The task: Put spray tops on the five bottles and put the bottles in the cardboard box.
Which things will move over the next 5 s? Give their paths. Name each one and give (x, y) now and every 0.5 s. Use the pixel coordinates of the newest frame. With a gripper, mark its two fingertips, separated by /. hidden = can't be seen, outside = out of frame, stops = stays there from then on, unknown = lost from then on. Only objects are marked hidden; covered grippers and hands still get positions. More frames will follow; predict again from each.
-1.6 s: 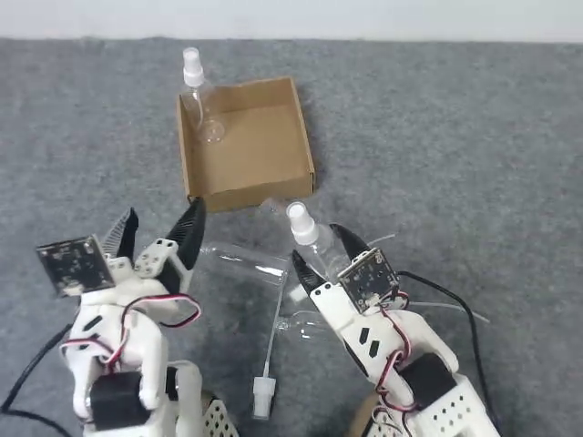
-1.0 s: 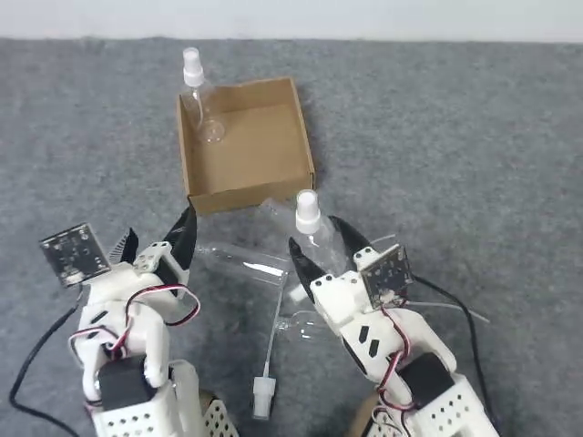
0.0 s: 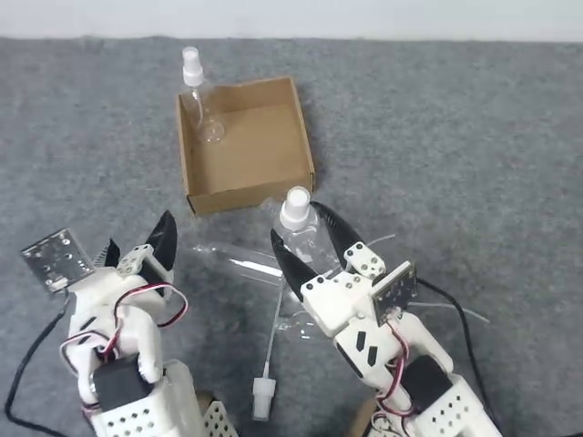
clear bottle with white spray top: (307, 235) (296, 212) (285, 189) (256, 160) (231, 139) (217, 130) (207, 126) (203, 127) (202, 130) stops
left gripper: (111, 239)/(168, 210) (105, 241)/(161, 211) (99, 243)/(154, 211) (90, 243)/(144, 209) stops
right gripper: (271, 229)/(311, 201) (259, 208)/(300, 181) (247, 187)/(290, 160) (223, 162)/(265, 138) (201, 141)/(241, 118) (190, 132)/(228, 111) (182, 128)/(219, 108) (179, 129)/(215, 110) (178, 131)/(212, 112) (175, 128)/(207, 110) (173, 127)/(206, 108)

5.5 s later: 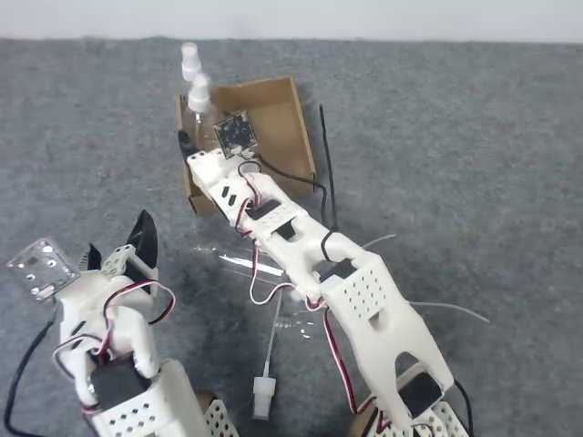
right gripper: (180, 130)/(224, 116) (182, 131)/(225, 117) (187, 137)/(230, 122) (194, 143)/(237, 128) (207, 155)/(251, 139) (221, 168)/(266, 150) (238, 187)/(282, 167) (269, 233)/(309, 206) (292, 279)/(324, 245) (303, 323)/(324, 283) (312, 344)/(324, 302)

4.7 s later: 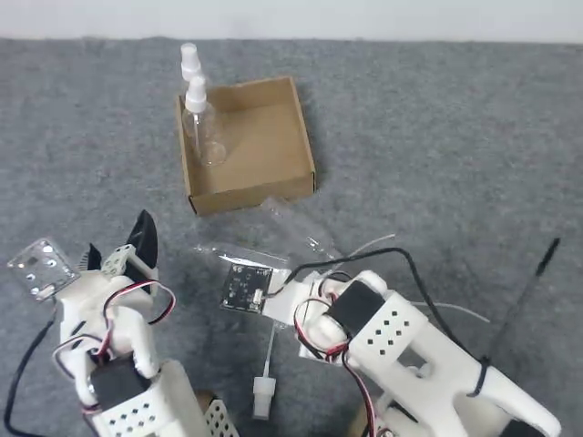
clear plastic bottle: hidden hidden hidden hidden hidden hidden (435, 221) (451, 219) (471, 220) (492, 227) (515, 237)
left gripper: (90, 243)/(144, 209) (90, 243)/(144, 209) (90, 243)/(144, 209) (90, 243)/(144, 210) (92, 244)/(146, 210) (134, 251)/(195, 228) (176, 258)/(244, 245) (226, 268)/(294, 268) (279, 276)/(346, 282) (318, 283)/(385, 284) (340, 290)/(401, 287)
right gripper: (308, 341)/(323, 299) (314, 346)/(324, 305) (316, 344)/(324, 310) (313, 336)/(324, 303) (309, 303)/(329, 272) (353, 272)/(382, 254) (397, 240)/(436, 235) (429, 223)/(472, 227) (450, 222)/(490, 230) (472, 226)/(510, 240) (495, 234)/(532, 251)

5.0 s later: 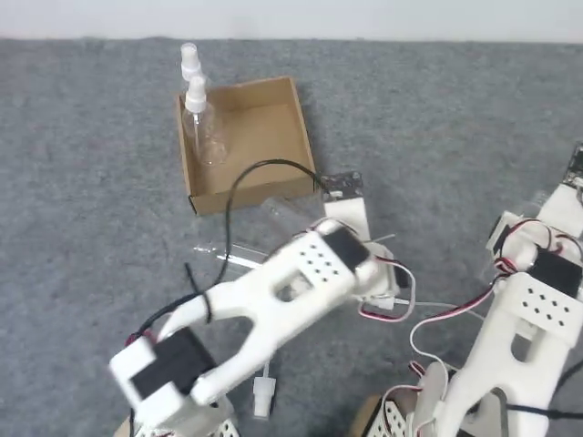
clear plastic bottle: (515, 237) (515, 237) (515, 237) (515, 237) (515, 237) (515, 237) (501, 228) (479, 221) (453, 218) (430, 222) (406, 229)
white spray top with tube: (405, 301) (405, 301) (402, 315) (392, 322) (373, 322) (363, 297) (353, 286) (336, 262) (319, 247) (297, 226) (272, 212)
left gripper: (340, 290)/(401, 287) (363, 296)/(424, 292) (365, 297)/(405, 294) (362, 298)/(378, 293) (356, 289)/(370, 286) (345, 267)/(358, 262) (332, 255)/(345, 249) (313, 234)/(326, 227) (294, 215)/(306, 206) (269, 197)/(281, 185) (236, 185)/(245, 169)
right gripper: (495, 234)/(532, 251) (495, 234)/(532, 251) (495, 234)/(532, 251) (495, 234)/(532, 251) (495, 234)/(532, 251) (495, 234)/(532, 251) (479, 224)/(519, 238) (456, 218)/(498, 227) (431, 214)/(473, 218) (406, 216)/(450, 212) (378, 226)/(421, 213)

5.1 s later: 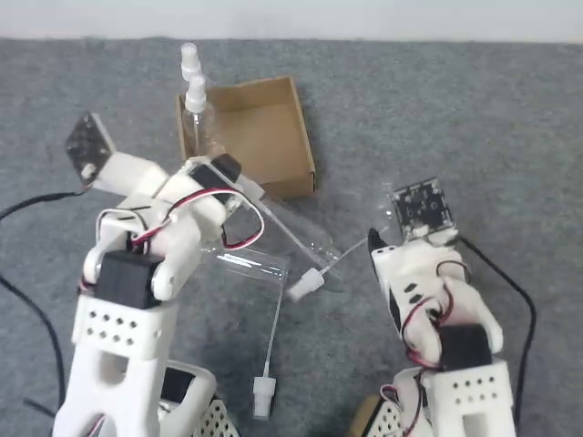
clear plastic bottle: (401, 230) (372, 233) (348, 240) (332, 244) (321, 241) (313, 238) (312, 232) (311, 229) (302, 233) stops
white spray top with tube: (267, 209) (245, 188) (220, 184) (189, 187) (175, 189) (164, 191) (166, 196) (167, 198) (210, 200) (253, 218) (281, 230)
left gripper: (229, 183)/(238, 167) (196, 169)/(202, 149) (163, 167)/(168, 147) (130, 173)/(133, 154) (112, 179)/(116, 161) (97, 185)/(103, 168) (97, 189)/(103, 173) (97, 192)/(103, 176) (143, 179)/(153, 166) (192, 181)/(208, 173) (224, 188)/(241, 183)
right gripper: (372, 229)/(414, 214) (347, 234)/(389, 215) (324, 247)/(360, 221) (309, 252)/(343, 223) (302, 251)/(333, 219) (296, 249)/(325, 214) (294, 243)/(323, 207) (292, 239)/(322, 203) (281, 248)/(310, 209) (277, 252)/(304, 212) (278, 252)/(306, 214)

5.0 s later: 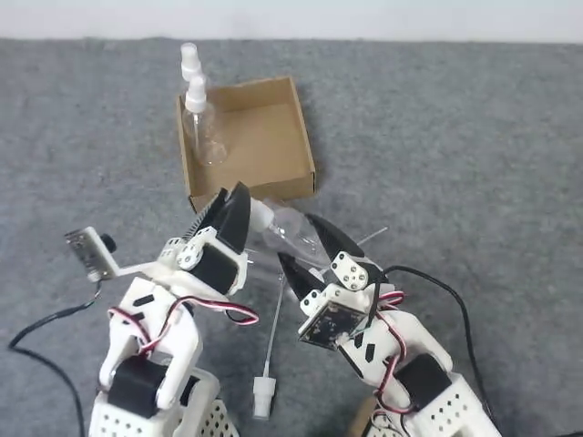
clear plastic bottle: (298, 236) (302, 238) (303, 238) (304, 239) (298, 244) (289, 252) (288, 252) (285, 248) (286, 245) (284, 242) (284, 239)
white spray top with tube: (281, 230) (284, 231) (285, 232) (286, 233) (281, 235) (271, 239) (278, 244) (281, 246) (290, 252) (293, 254) (295, 253)
left gripper: (224, 188)/(241, 183) (230, 204)/(258, 190) (206, 196)/(241, 177) (182, 189)/(224, 164) (178, 192)/(222, 164) (186, 202)/(231, 175) (215, 210)/(266, 193) (223, 213)/(275, 199) (232, 214)/(286, 204) (222, 211)/(276, 198) (169, 207)/(217, 180)
right gripper: (278, 252)/(306, 214) (279, 253)/(307, 214) (280, 253)/(308, 215) (280, 253)/(309, 216) (273, 256)/(303, 219) (261, 261)/(292, 223) (262, 262)/(293, 224) (262, 262)/(293, 225) (264, 262)/(295, 224) stops

